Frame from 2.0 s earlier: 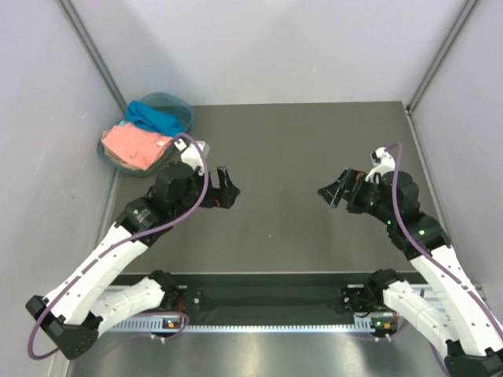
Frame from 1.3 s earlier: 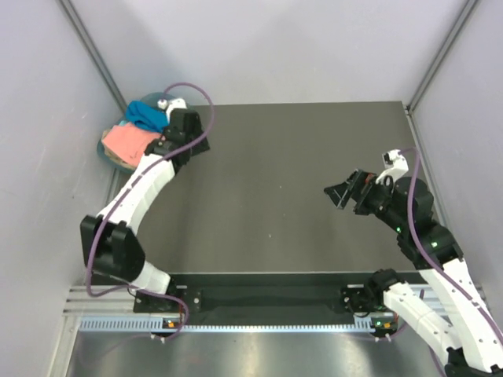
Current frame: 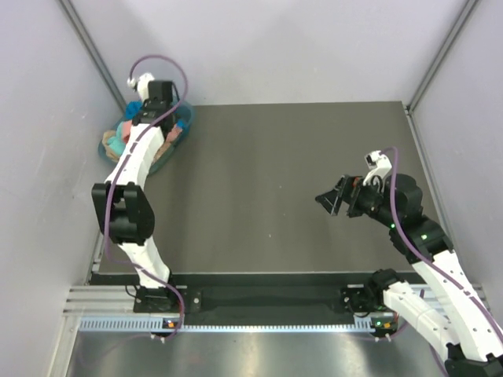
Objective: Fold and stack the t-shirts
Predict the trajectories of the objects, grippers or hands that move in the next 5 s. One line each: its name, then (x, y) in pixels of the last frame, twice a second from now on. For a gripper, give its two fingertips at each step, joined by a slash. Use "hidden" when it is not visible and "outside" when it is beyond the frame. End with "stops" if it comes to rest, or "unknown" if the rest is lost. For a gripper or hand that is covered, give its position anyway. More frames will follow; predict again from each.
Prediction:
salmon pink t-shirt: (149, 134) (184, 48) (234, 172) (234, 174) (232, 173) (232, 173) (235, 183) (234, 191) (229, 197) stops
robot's left gripper: (166, 118)/(166, 118) (148, 13)/(148, 13) (262, 171)/(263, 170) (199, 190)/(210, 183) (193, 209)/(203, 199) (208, 188)/(208, 188) (237, 134)/(237, 134) (212, 195)/(212, 195) (190, 206)/(197, 202) (176, 190)/(184, 182) (177, 192)/(184, 184)
robot's right gripper: (317, 196)/(339, 195) (318, 200)/(340, 199) (320, 201)/(343, 202) (283, 196)/(305, 198) (258, 177)/(276, 180) (270, 171)/(270, 171) (348, 121)/(348, 121) (281, 180)/(294, 180) (248, 180)/(260, 179) (239, 210)/(255, 209) (237, 236)/(252, 234)

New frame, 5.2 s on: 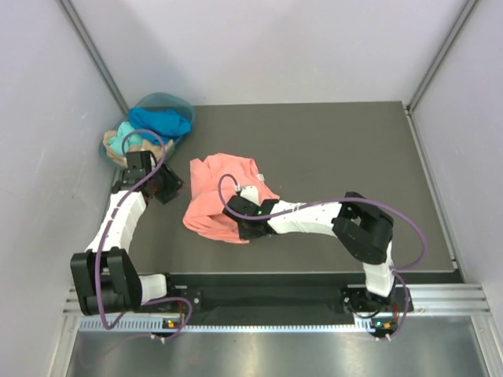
salmon pink t-shirt: (226, 199) (251, 192) (269, 189) (270, 189) (270, 189) (270, 189) (271, 188) (286, 177) (296, 170) (285, 175) (274, 181)
robot's left gripper: (179, 193)/(187, 185) (197, 203)/(205, 197) (210, 207)/(217, 202) (237, 217)/(242, 216) (241, 216)/(247, 217) (243, 219)/(248, 220) (241, 219)/(241, 219) (222, 193)/(222, 193) (217, 204)/(217, 204) (202, 191)/(202, 191) (206, 185)/(206, 185)
robot's right gripper: (246, 233)/(246, 233) (313, 182)/(313, 182) (329, 158)/(338, 161) (316, 189)/(325, 191) (310, 197)/(319, 199) (302, 203)/(315, 206) (290, 214)/(291, 214) (324, 144)/(324, 144) (302, 133)/(311, 134) (333, 184)/(343, 188) (318, 210)/(328, 213)

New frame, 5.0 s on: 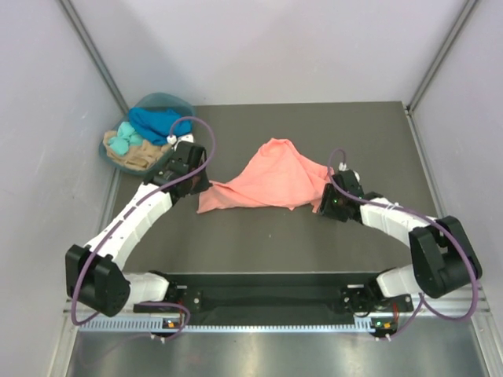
salmon pink t-shirt: (274, 181) (279, 175) (283, 182) (282, 191) stops
robot's left gripper: (206, 185)/(206, 185) (203, 156)/(203, 156) (210, 174)/(210, 174) (218, 202)/(218, 202) (215, 201)/(215, 201) (216, 200)/(216, 200) (230, 198)/(231, 197) (207, 199)/(214, 196) (194, 206)/(199, 204) (199, 208)/(205, 204) (200, 207)/(205, 204)
robot's right gripper: (319, 212)/(329, 215) (342, 172)/(342, 172) (353, 164)/(353, 164) (340, 169)/(352, 171) (350, 184)/(355, 193) (346, 183)/(349, 192) (347, 186)/(347, 186) (369, 182)/(369, 182) stops

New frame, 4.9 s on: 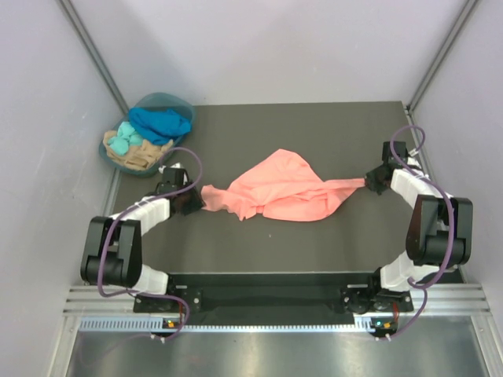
salmon pink t-shirt: (281, 190) (281, 190) (281, 190) (294, 142) (329, 183) (312, 183) (308, 97) (297, 124) (293, 168) (292, 171) (292, 174)
robot's left gripper: (199, 208)/(205, 205) (205, 202)/(207, 201) (201, 198)/(201, 198) (179, 90)/(179, 90) (160, 90)/(160, 90) (213, 88)/(213, 88) (193, 14)/(193, 14) (215, 150)/(215, 150) (207, 211)/(207, 211) (203, 228)/(203, 228) (200, 233)/(200, 233)
robot's right gripper: (368, 185)/(368, 185) (368, 185)/(368, 185) (370, 181)/(370, 181) (430, 100)/(430, 100) (473, 134)/(473, 134) (404, 97)/(404, 97) (453, 27)/(453, 27) (404, 146)/(404, 146) (388, 206)/(388, 206) (395, 218)/(395, 218) (397, 224)/(397, 224)

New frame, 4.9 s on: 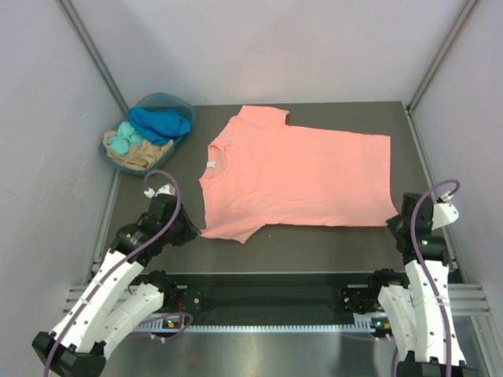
salmon pink t-shirt: (292, 174) (292, 174) (292, 177) (295, 169) (296, 166) stops
robot's left gripper: (199, 232)/(199, 232) (197, 226)/(197, 226) (215, 215)/(215, 215) (224, 161)/(224, 161) (227, 150)/(227, 150) (232, 144)/(232, 144) (226, 141)/(226, 141) (232, 138)/(232, 138) (238, 141)/(238, 141) (240, 137)/(242, 137) (215, 153)/(231, 151)
robot's right gripper: (398, 223)/(398, 223) (400, 223)/(400, 223) (396, 216)/(396, 216) (394, 200)/(394, 200) (393, 196)/(393, 196) (391, 189)/(391, 189) (395, 192)/(395, 192) (390, 188)/(390, 188) (392, 191)/(392, 191) (391, 191)/(395, 193) (385, 196)/(393, 204)

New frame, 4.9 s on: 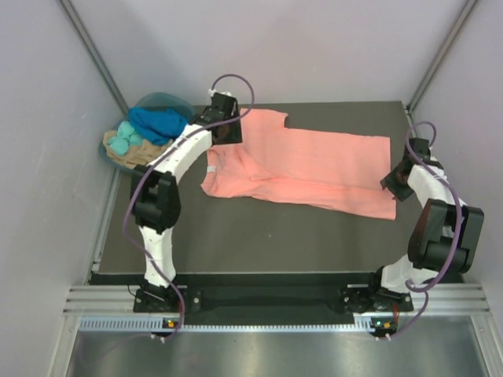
salmon pink t-shirt: (296, 163) (296, 163) (296, 163) (296, 163) (296, 163) (296, 163) (303, 167) (310, 171) stops
robot's left gripper: (222, 142)/(237, 140) (204, 192)/(220, 187) (207, 197)/(221, 192) (205, 197)/(212, 195) (205, 193)/(212, 190) (205, 189)/(213, 187) (204, 189)/(204, 189) (206, 193)/(209, 192) (217, 205)/(223, 203) (221, 203)/(223, 202) (210, 190)/(210, 190)
robot's right gripper: (387, 190)/(394, 198) (394, 214)/(400, 223) (408, 217)/(408, 217) (410, 217)/(410, 217) (404, 210)/(409, 218) (389, 213)/(393, 224) (398, 219)/(398, 219) (410, 225)/(410, 225) (412, 226)/(412, 226) (412, 226)/(412, 226) (415, 223)/(415, 223)

